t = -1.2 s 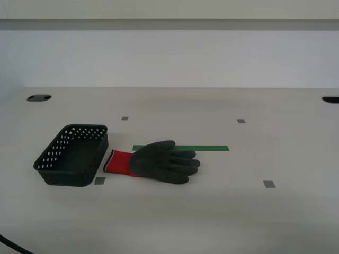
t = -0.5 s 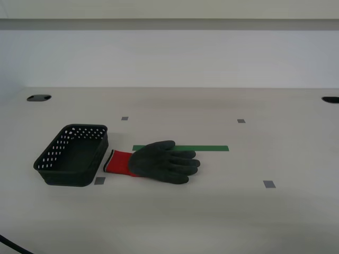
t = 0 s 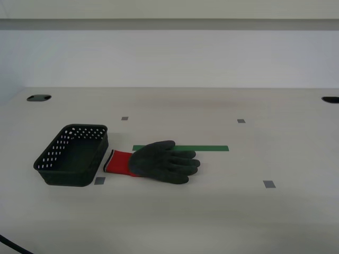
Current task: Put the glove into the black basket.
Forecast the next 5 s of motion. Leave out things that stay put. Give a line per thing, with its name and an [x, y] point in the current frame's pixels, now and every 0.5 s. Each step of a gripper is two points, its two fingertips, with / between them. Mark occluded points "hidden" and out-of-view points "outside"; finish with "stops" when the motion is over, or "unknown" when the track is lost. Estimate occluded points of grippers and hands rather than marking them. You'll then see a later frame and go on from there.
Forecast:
red and black work glove: [154, 163] [154, 163] [154, 163] [154, 163] [154, 163] [154, 163] [154, 163] [154, 163] [154, 163] [156, 162] [153, 152]
robot's left gripper: outside outside outside [113, 71]/[113, 71] [129, 118]/[129, 118] [121, 141]/[121, 141] [117, 140]/[121, 143] [112, 143]/[120, 148] [109, 161]/[117, 166] [116, 162]/[116, 162] [119, 148]/[119, 148]

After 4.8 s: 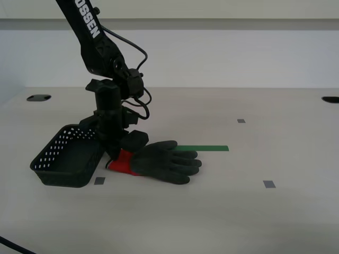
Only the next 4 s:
red and black work glove: [156, 162] [148, 134] [115, 75] [67, 108] [73, 129] [82, 139] [84, 142] stops
robot's left gripper: [116, 161]/[116, 161] [122, 108]/[122, 108] [103, 31]/[103, 31] [41, 63]/[41, 63] [48, 108]/[48, 108] [66, 146]/[67, 146] [53, 150]/[67, 151] [58, 83]/[58, 83] [58, 83]/[59, 83]

